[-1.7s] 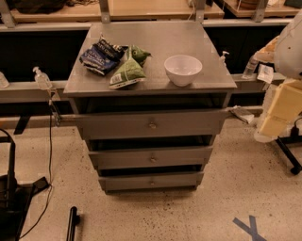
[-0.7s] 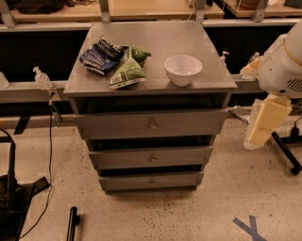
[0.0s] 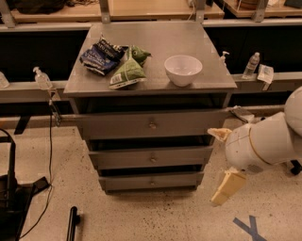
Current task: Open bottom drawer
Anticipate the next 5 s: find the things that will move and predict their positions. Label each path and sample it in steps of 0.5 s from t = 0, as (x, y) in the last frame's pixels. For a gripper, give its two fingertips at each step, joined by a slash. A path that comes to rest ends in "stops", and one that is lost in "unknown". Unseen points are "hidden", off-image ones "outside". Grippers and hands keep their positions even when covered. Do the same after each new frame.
robot gripper with yellow fingers: (208, 131)/(214, 204) (205, 131)/(212, 202) (191, 145)/(198, 208) (178, 159)/(182, 212) (173, 166)/(176, 217) (173, 172)/(175, 221) (172, 178)/(175, 222) (172, 183)/(175, 223) (171, 185)/(175, 225) (171, 181)/(174, 219) (171, 176)/(173, 213)

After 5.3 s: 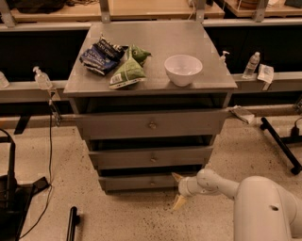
robot gripper with yellow fingers: (172, 173)/(173, 210) (174, 168)/(172, 202) (174, 168)/(172, 193) (173, 170)/(171, 183) (172, 172)/(172, 181) (173, 173)/(172, 181) (173, 173)/(172, 181) (173, 173)/(172, 181) (172, 171)/(170, 189) (175, 167)/(172, 199) (174, 169)/(170, 194)

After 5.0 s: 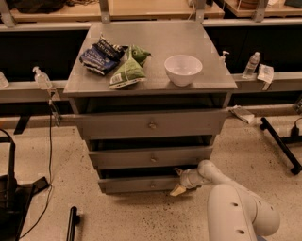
robot gripper with yellow fingers: (174, 169)/(170, 194) (173, 173)/(171, 197) (173, 175)/(173, 201) (171, 178)/(174, 205) (169, 179)/(174, 207) (168, 181)/(173, 206) (169, 178)/(172, 204) (170, 176)/(172, 201) (170, 175)/(172, 199) stops

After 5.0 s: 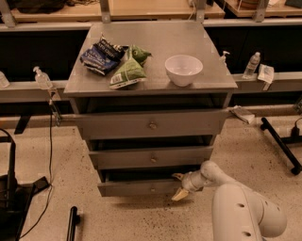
robot gripper with yellow fingers: (172, 175)/(172, 199) (172, 175)/(172, 199) (172, 176)/(171, 193) (172, 178)/(172, 187) (172, 179)/(173, 188) (172, 179)/(173, 188) (172, 179)/(173, 188) (172, 179)/(173, 197) (173, 177)/(175, 204) (175, 175)/(177, 209) (173, 179)/(175, 204)

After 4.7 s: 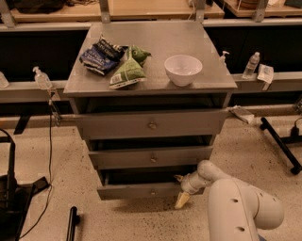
grey drawer with round knob: (151, 186) (152, 187) (152, 188) (152, 189) (152, 189) (152, 189) (152, 189) (152, 189) (152, 189) (152, 191) (152, 192)
robot gripper with yellow fingers: (174, 176)/(176, 208) (173, 180)/(174, 202) (172, 183)/(173, 201) (172, 184)/(173, 202) (172, 184)/(175, 206) (173, 181)/(178, 211) (174, 178)/(179, 213) (173, 180)/(178, 212) (172, 184)/(174, 208) (173, 189)/(175, 208) (173, 190)/(177, 211)

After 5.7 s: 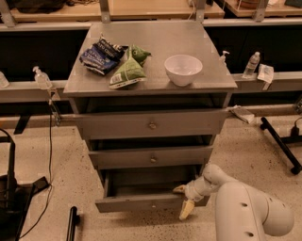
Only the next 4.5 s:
robot gripper with yellow fingers: (173, 190)/(181, 219) (179, 185)/(185, 219) (184, 181)/(190, 219) (183, 186)/(185, 202) (183, 189)/(184, 191) (183, 188)/(184, 190) (182, 188)/(183, 190) (180, 187)/(182, 190) stops

